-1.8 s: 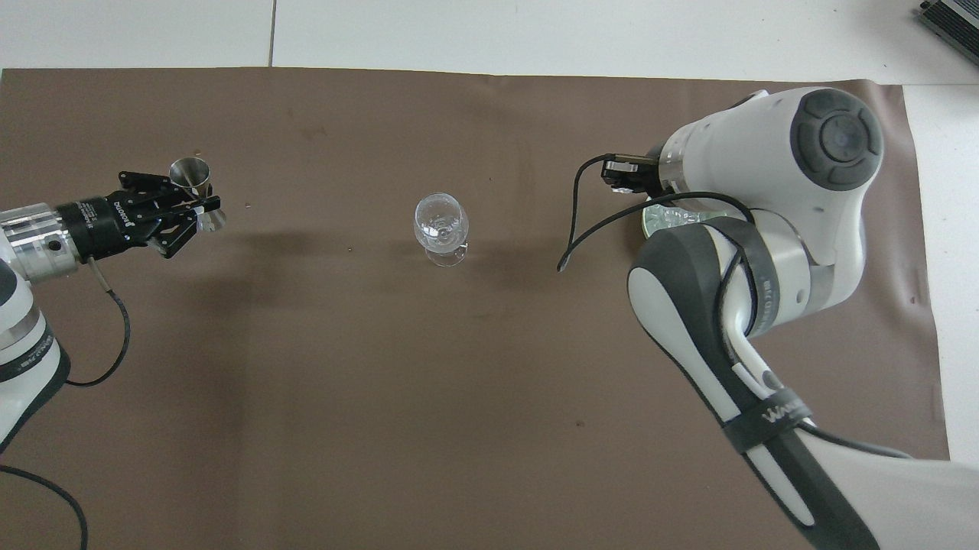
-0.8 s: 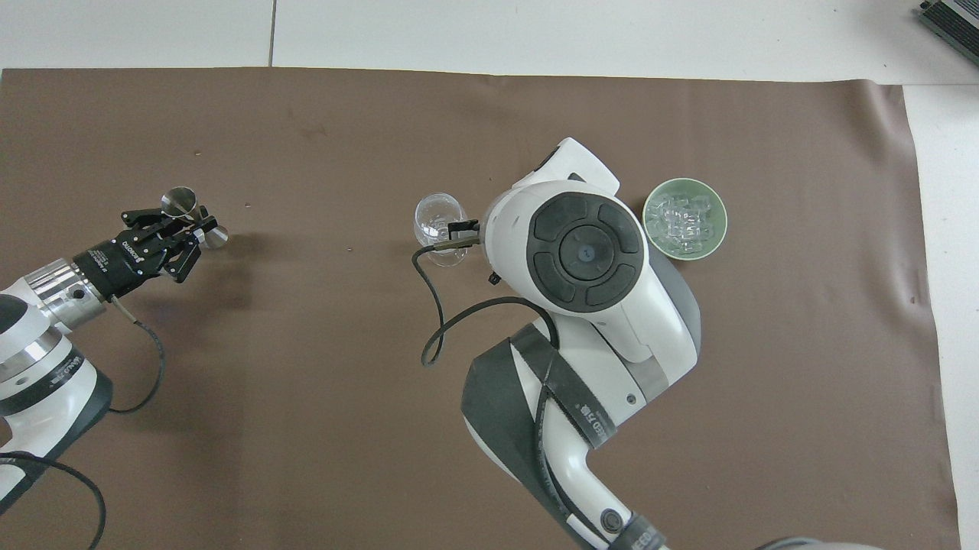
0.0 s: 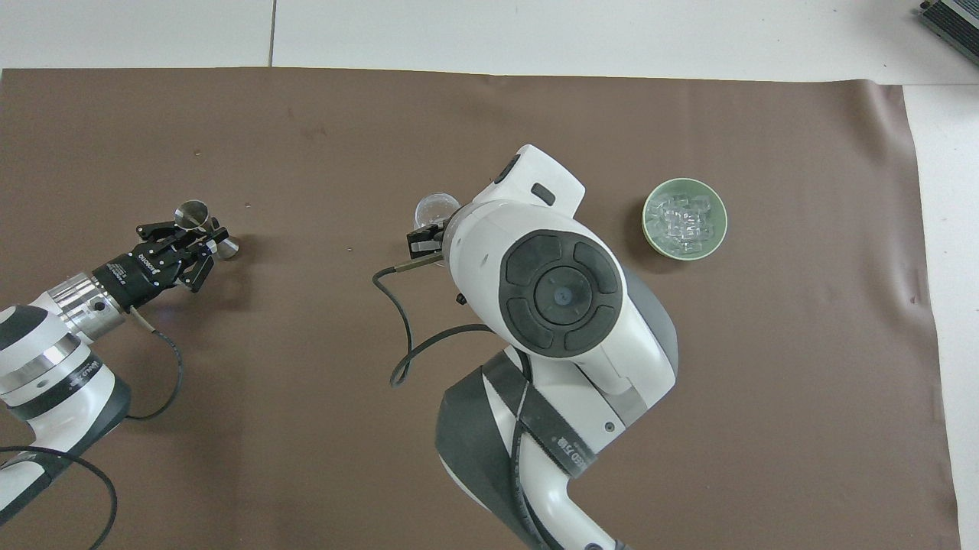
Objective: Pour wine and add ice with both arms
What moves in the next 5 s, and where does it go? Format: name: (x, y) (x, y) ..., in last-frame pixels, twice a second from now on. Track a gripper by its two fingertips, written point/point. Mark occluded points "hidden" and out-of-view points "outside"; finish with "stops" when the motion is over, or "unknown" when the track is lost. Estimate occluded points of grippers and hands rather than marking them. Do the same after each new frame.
robot's left gripper: (214, 221)/(222, 229) (205, 215)/(227, 237) (189, 213)/(225, 248) (167, 216)/(201, 259) (120, 219)/(145, 274) (70, 208)/(77, 271) (76, 194)/(63, 258) (78, 202)/(31, 246) (119, 219)/(48, 232) (129, 231)/(46, 231) (135, 251)/(52, 250)
robot's right gripper: (470, 222)/(450, 226) (469, 211)/(449, 215) (457, 203)/(438, 207) (447, 204)/(428, 209) (445, 205)/(426, 210) (445, 202)/(426, 206) (444, 211)/(426, 215) stops

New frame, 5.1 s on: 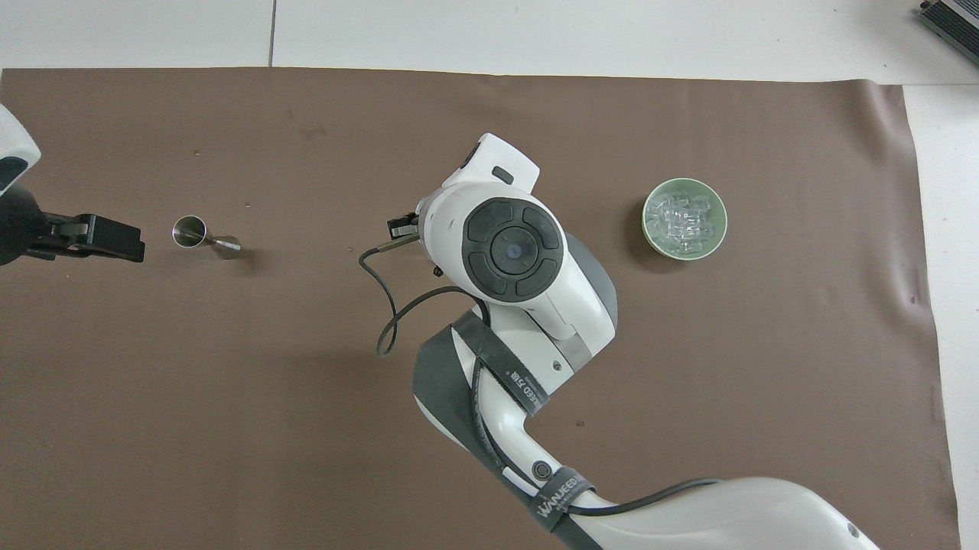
robot's left gripper: (132, 251)/(48, 249) (116, 254)/(28, 253) (118, 271)/(31, 270) (124, 280)/(39, 278) (116, 280)/(29, 278) (113, 280)/(24, 278) (95, 278)/(7, 279) stops
robot's right gripper: (444, 211)/(426, 215) (445, 211)/(425, 216) (447, 210)/(426, 215) (454, 211)/(432, 216) (532, 204)/(509, 209) (712, 207)/(682, 210) (790, 213)/(720, 213) (927, 241)/(840, 234) outside/(892, 258) stops

